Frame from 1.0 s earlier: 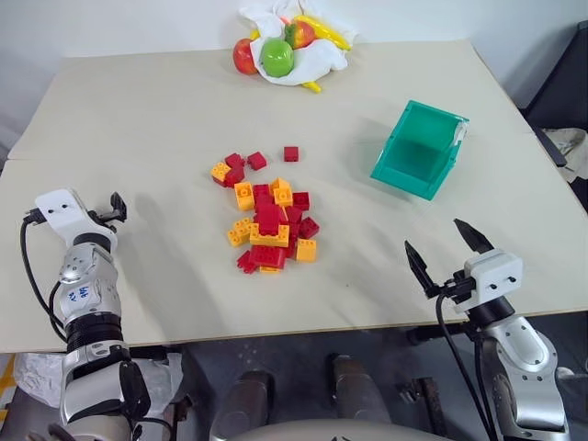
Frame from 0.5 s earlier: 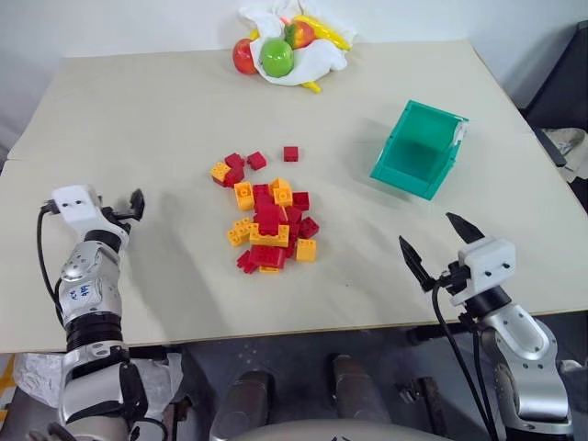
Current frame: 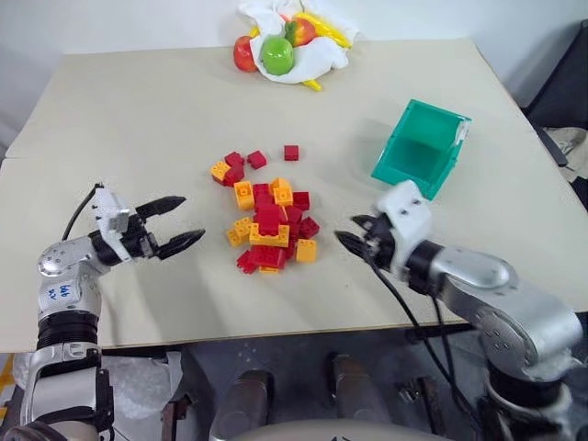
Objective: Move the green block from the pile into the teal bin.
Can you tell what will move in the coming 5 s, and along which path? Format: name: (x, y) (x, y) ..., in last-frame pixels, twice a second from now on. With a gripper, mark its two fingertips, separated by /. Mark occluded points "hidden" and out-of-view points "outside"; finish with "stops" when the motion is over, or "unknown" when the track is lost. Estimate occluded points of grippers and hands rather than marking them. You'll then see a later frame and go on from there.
green block: hidden hidden hidden (258, 240) (264, 239) (264, 239) (262, 241) (262, 239) (262, 237) (260, 246) (252, 274)
long red brick: (267, 256) (265, 258) (256, 261) (261, 259) (266, 258) (266, 258) (265, 260) (265, 275) (266, 294) (266, 305) (266, 305)
long yellow brick: (269, 235) hidden hidden hidden (327, 212) (327, 212) hidden hidden hidden (322, 210) (322, 210)
tall red block: (268, 220) (266, 220) hidden (332, 192) (338, 191) (338, 191) hidden hidden hidden (333, 190) (333, 190)
small yellow block: (269, 265) (266, 266) (259, 268) (263, 266) (267, 266) (267, 266) (266, 267) (265, 260) (262, 251) (263, 257) (268, 277)
left gripper: (186, 198)/(206, 231) (196, 214)/(205, 255) (198, 213)/(207, 255) (202, 213)/(211, 254) (203, 210)/(213, 251) (198, 204)/(210, 244) (207, 216)/(218, 256) (203, 217)/(215, 260) (200, 218)/(213, 260) (199, 215)/(214, 257) (201, 213)/(215, 255)
right gripper: (334, 232)/(351, 218) (226, 242)/(233, 236) (242, 250)/(246, 240) (300, 234)/(304, 224) (371, 235)/(379, 216) (402, 267)/(416, 220) (261, 229)/(274, 204) (251, 245)/(261, 217) (249, 254)/(257, 225) (247, 268)/(256, 235) (243, 287)/(253, 252)

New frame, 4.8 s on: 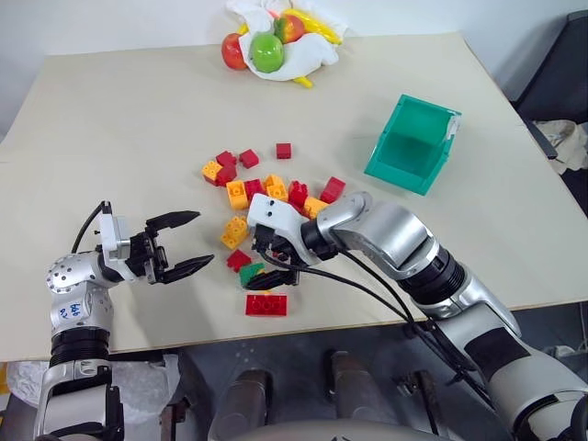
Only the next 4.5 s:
green block: (252, 274) (252, 274) (256, 277) (257, 275) (258, 273) (257, 268) (340, 208) (423, 147) (437, 141) (429, 150)
small yellow block: (265, 285) (273, 266) (279, 268) hidden hidden hidden hidden (284, 267) stops
left gripper: (201, 213)/(215, 255) (201, 212)/(215, 255) (201, 211)/(216, 254) (206, 212)/(220, 254) (211, 212)/(224, 254) (215, 212)/(227, 255) (249, 193)/(265, 232) (283, 173)/(302, 209) (269, 173)/(288, 204) (231, 177)/(254, 201)
right gripper: (244, 287)/(255, 250) (240, 288)/(249, 256) (243, 280)/(255, 263) (247, 281)/(257, 262) (251, 282)/(259, 262) (254, 280)/(261, 259) (333, 220)/(342, 200) (411, 161)/(422, 141) (413, 173)/(434, 142) (392, 228)/(411, 186)

